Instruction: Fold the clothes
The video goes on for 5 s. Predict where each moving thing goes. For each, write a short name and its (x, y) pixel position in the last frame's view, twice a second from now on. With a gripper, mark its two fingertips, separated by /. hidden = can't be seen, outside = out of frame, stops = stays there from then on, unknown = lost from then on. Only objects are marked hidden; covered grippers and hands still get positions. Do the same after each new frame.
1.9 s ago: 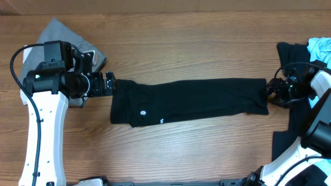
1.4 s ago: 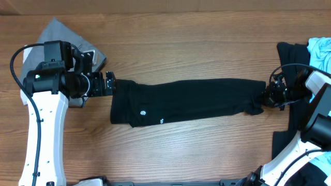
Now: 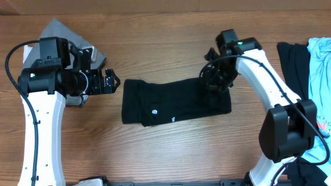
robot's left gripper: (93, 86)/(118, 82) (93, 86)/(118, 83) (93, 86)/(118, 82) (93, 84)/(118, 81) (93, 84)/(118, 81) (93, 84)/(118, 80) (93, 84)/(118, 80) (93, 83)/(118, 80) (93, 83)/(118, 79) (95, 83)/(119, 79) (103, 93)/(126, 87)
robot's right gripper: (203, 90)/(204, 90) (208, 87)/(213, 88) (198, 105)/(210, 107) (191, 111)/(206, 116) (193, 111)/(197, 113) (206, 113)/(208, 114) (187, 110)/(199, 109) (194, 108)/(199, 106) (196, 114)/(197, 113) (183, 114)/(193, 111) (192, 88)/(210, 82)

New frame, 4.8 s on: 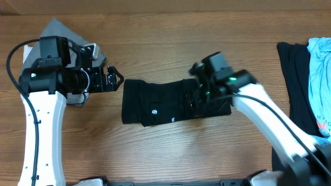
black garment with white logo: (175, 101) (175, 101) (176, 101) (177, 100) (165, 94) (152, 88) (142, 84) (145, 86) stops
robot's left gripper: (98, 82)/(122, 79) (110, 106)/(130, 97) (134, 99)/(147, 92) (145, 101)/(154, 95) (146, 103)/(148, 103) (116, 77)/(117, 77) (147, 65)/(157, 65) (139, 69)/(161, 67) (133, 68)/(133, 68) (140, 83)/(140, 83) (144, 86)/(144, 86)
robot's right gripper: (185, 100)/(198, 96) (200, 93)/(218, 88) (201, 93)/(218, 89) (201, 93)/(218, 89) (201, 94)/(219, 90) (201, 94)/(219, 90) (202, 96)/(219, 92) (203, 97)/(219, 93) (201, 92)/(218, 88) (173, 67)/(184, 68) (150, 79)/(164, 80)

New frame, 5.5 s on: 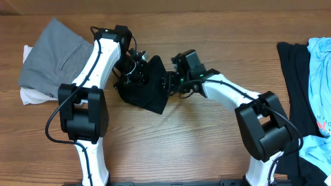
black garment with white logo: (146, 86) (146, 87) (146, 86) (148, 88) (151, 91) (154, 93) stops
robot's left gripper: (149, 86)/(149, 86) (169, 90)/(169, 90) (173, 86)/(173, 86) (136, 69)/(137, 69) (165, 103)/(165, 103) (143, 86)/(152, 85) (130, 97)/(132, 97) (127, 111)/(127, 111) (129, 75)/(129, 75) (133, 100)/(133, 100) (123, 102)/(134, 100)
robot's right gripper: (159, 84)/(169, 86) (184, 80)/(194, 84) (195, 80)/(205, 84) (202, 86)/(202, 86) (218, 72)/(220, 73) (204, 80)/(212, 81) (164, 108)/(167, 107) (165, 109)/(166, 109) (161, 81)/(161, 81) (166, 89)/(166, 89) (179, 86)/(181, 86)

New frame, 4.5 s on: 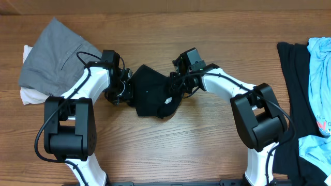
black garment with white logo: (155, 92) (156, 92) (155, 93) (147, 81) (132, 61) (106, 51) (48, 68) (52, 54) (64, 54) (65, 57) (63, 58)
robot's left gripper: (133, 100)/(133, 100) (123, 102)/(134, 100) (115, 81)/(136, 78) (138, 88)/(147, 85) (145, 80)/(146, 80) (78, 40)/(80, 39) (38, 75)/(39, 72) (40, 25)/(41, 23) (55, 24)/(55, 22) (46, 79)/(50, 65) (20, 66)/(21, 49)
robot's right gripper: (166, 89)/(166, 89) (179, 86)/(181, 86) (188, 83)/(196, 84) (189, 85)/(197, 85) (189, 87)/(197, 88) (189, 88)/(197, 88) (190, 92)/(198, 92) stops

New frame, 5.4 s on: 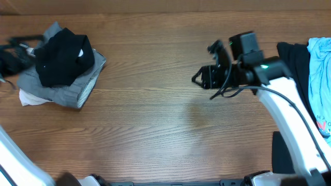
robot's left gripper: (32, 48)/(50, 41) (67, 95)/(101, 95) (65, 96)/(99, 94) (65, 94)/(99, 92) (66, 94)/(99, 91) (66, 94)/(99, 91) (66, 94)/(99, 91) (66, 94)/(99, 91) (66, 94)/(99, 91) (61, 84)/(96, 82) (82, 77)/(114, 86)
robot's right gripper: (194, 78)/(203, 78) (202, 70)/(226, 62) (202, 73)/(226, 66) (209, 87)/(235, 82) (224, 57)/(257, 43) (232, 98)/(260, 90) (226, 112)/(254, 102) (224, 112)/(250, 103) stops

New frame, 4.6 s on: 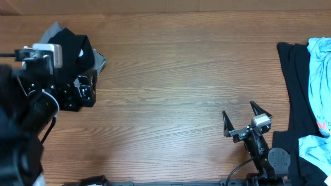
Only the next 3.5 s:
robot's left gripper: (56, 68)/(93, 70) (88, 86)/(118, 94) (97, 103)/(126, 112) (101, 107)/(128, 115) stops

